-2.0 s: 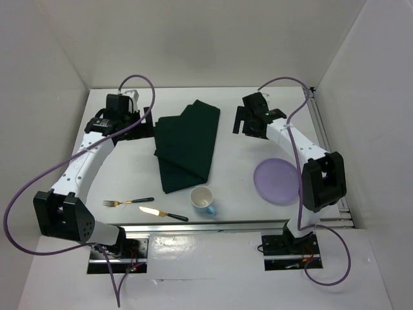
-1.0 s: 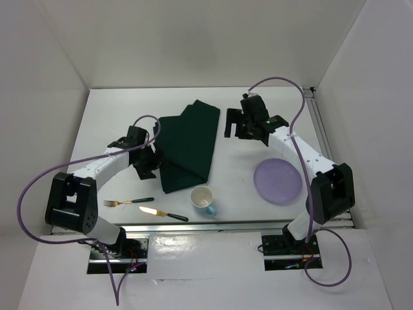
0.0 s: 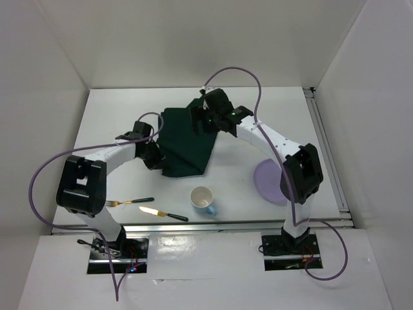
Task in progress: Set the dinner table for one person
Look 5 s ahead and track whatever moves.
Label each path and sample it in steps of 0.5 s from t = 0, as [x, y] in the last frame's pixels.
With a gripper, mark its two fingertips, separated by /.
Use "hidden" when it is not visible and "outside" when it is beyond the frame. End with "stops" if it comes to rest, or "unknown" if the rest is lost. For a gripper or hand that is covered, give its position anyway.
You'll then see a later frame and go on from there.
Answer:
dark green placemat: [187, 138] [187, 129] [187, 130] [187, 130] [182, 135] [185, 141] [187, 144] [188, 145] [189, 135] [199, 123] [199, 147]
robot's left gripper: [167, 167]/[167, 167] [141, 162]/[155, 151] [119, 163]/[131, 149] [120, 166]/[131, 152] [122, 164]/[133, 151] [130, 170]/[143, 158] [139, 179]/[152, 168] [150, 170]/[150, 170] [149, 141]/[149, 141] [145, 132]/[145, 132] [134, 151]/[147, 142]
robot's right gripper: [192, 132]/[212, 127] [173, 133]/[187, 128] [160, 143]/[170, 136] [167, 134]/[167, 134] [200, 131]/[201, 131] [213, 167]/[227, 177] [200, 153]/[218, 153] [207, 166]/[221, 161] [213, 127]/[213, 127] [249, 137]/[251, 138] [246, 145]/[253, 149]

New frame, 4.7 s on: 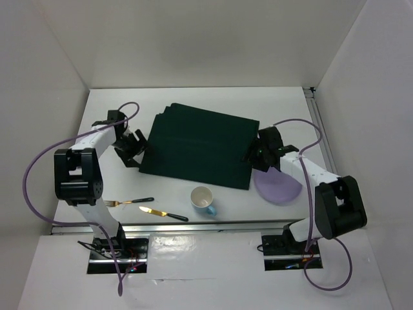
dark green placemat: [199, 147] [199, 147] [199, 147] [199, 147] [200, 146] [200, 145] [200, 142] [201, 143] [201, 143] [202, 142] [207, 137]
robot's left gripper: [141, 165]/[154, 154] [132, 148]/[143, 141] [141, 121]/[154, 114] [151, 125]/[164, 120] [160, 121]/[161, 121] [162, 119]/[162, 119] [162, 109]/[162, 109] [161, 117]/[167, 115] [164, 114]/[165, 114] [163, 108]/[163, 108] [171, 95]/[171, 95]
robot's right gripper: [242, 159]/[254, 166] [252, 144]/[252, 144] [250, 121]/[257, 124] [249, 123]/[257, 126] [251, 124]/[258, 126] [255, 127]/[255, 127] [258, 119]/[258, 119] [257, 120]/[257, 120] [256, 121]/[256, 121] [261, 121]/[261, 121] [266, 115]/[266, 115]

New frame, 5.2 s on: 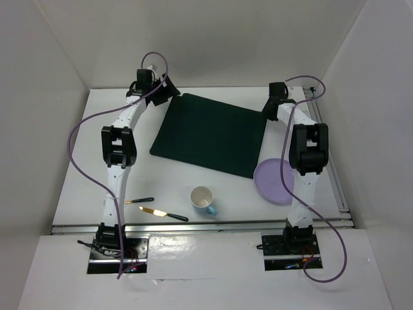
dark green placemat: [210, 135] [210, 135] [209, 135] [207, 133] [197, 140] stops
light blue mug: [203, 200] [203, 200] [203, 200] [203, 200] [203, 200] [203, 200] [203, 200] [203, 200] [203, 200] [203, 192] [206, 162]
robot's left gripper: [167, 100]/[178, 93] [149, 98]/[165, 91] [149, 151]/[165, 144] [156, 150]/[156, 150] [146, 169]/[146, 169] [149, 171]/[150, 170] [129, 155]/[149, 147] [137, 145]/[158, 141] [129, 158]/[152, 154] [124, 161]/[146, 155] [123, 161]/[145, 155]
robot's right gripper: [266, 116]/[267, 117] [262, 120]/[275, 127] [260, 130]/[270, 136] [257, 135]/[257, 135] [246, 136]/[246, 136] [249, 136]/[249, 137] [248, 120]/[265, 127] [254, 131]/[273, 139] [208, 186]/[228, 182] [208, 197]/[213, 195] [212, 174]/[213, 173]

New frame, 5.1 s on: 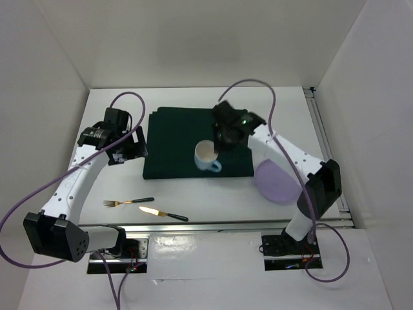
light blue mug: [207, 156] [234, 117] [239, 114] [238, 114] [238, 114] [238, 114] [238, 114] hidden [238, 114] stops
purple plate: [278, 181] [278, 181] [278, 181] [278, 181] [278, 181] [279, 183] [279, 184] [246, 149] [212, 145] [208, 139] [203, 137]
robot's left gripper: [123, 161]/[145, 155] [123, 162]/[145, 156] [124, 163]/[145, 157] [123, 163]/[145, 157] [145, 164]/[167, 163] [148, 159]/[170, 158] [147, 160]/[169, 159] [138, 148]/[161, 143] [94, 157]/[114, 142] [97, 161]/[117, 146] [98, 160]/[118, 146]
robot's right gripper: [217, 151]/[218, 151] [244, 114]/[244, 114] [248, 114]/[249, 114] [238, 105]/[255, 112] [266, 143]/[281, 150] [249, 183]/[261, 186] [261, 182]/[261, 182] [217, 136]/[217, 136] [189, 147]/[189, 147] [187, 143]/[188, 143] [182, 141]/[182, 141]

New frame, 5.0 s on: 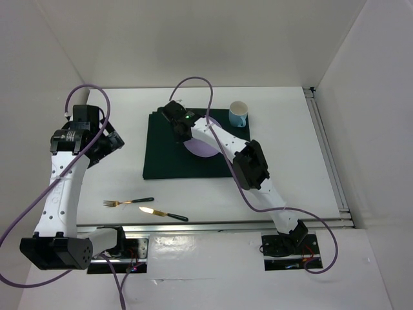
gold knife with dark handle: [164, 214] [164, 214] [164, 214] [164, 214] [165, 213] [178, 205] [215, 176] [235, 158] [235, 155] stops
gold fork with dark handle: [128, 201] [128, 201] [128, 201] [128, 201] [128, 201] [129, 199] [129, 199] [129, 199] [129, 199] [129, 199] [126, 190]
robot's left gripper: [98, 160]/[118, 146] [96, 160]/[117, 146] [94, 157]/[115, 144] [96, 156]/[117, 143] [97, 157]/[119, 144] [107, 174]/[126, 161] [111, 181]/[129, 166] [121, 195]/[137, 180] [133, 196]/[146, 180] [139, 203]/[147, 187] [142, 202]/[146, 189]
robot's right gripper: [182, 141]/[182, 140] [170, 143]/[181, 139] [169, 190]/[180, 178] [170, 226]/[178, 210] [172, 218]/[175, 212] [184, 211]/[185, 210] [222, 173]/[225, 172] [234, 161]/[236, 161] [226, 154]/[241, 156] [225, 148]/[240, 149] [226, 149]/[241, 150]

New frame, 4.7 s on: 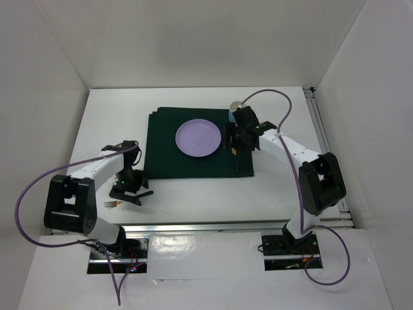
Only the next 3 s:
gold fork with dark handle: [129, 199] [124, 184] [134, 161] [158, 139] [163, 146] stops
robot's left gripper: [140, 205]/[146, 188] [146, 194]/[146, 193] [130, 158]/[130, 158] [159, 150]/[159, 150] [163, 159]/[163, 159] [155, 158]/[169, 159] [153, 122]/[172, 121]
robot's right gripper: [225, 148]/[241, 149] [225, 149]/[241, 150] [224, 151]/[243, 152] [231, 146]/[251, 148] [239, 148]/[260, 151] [241, 145]/[262, 149] [256, 128]/[279, 135]

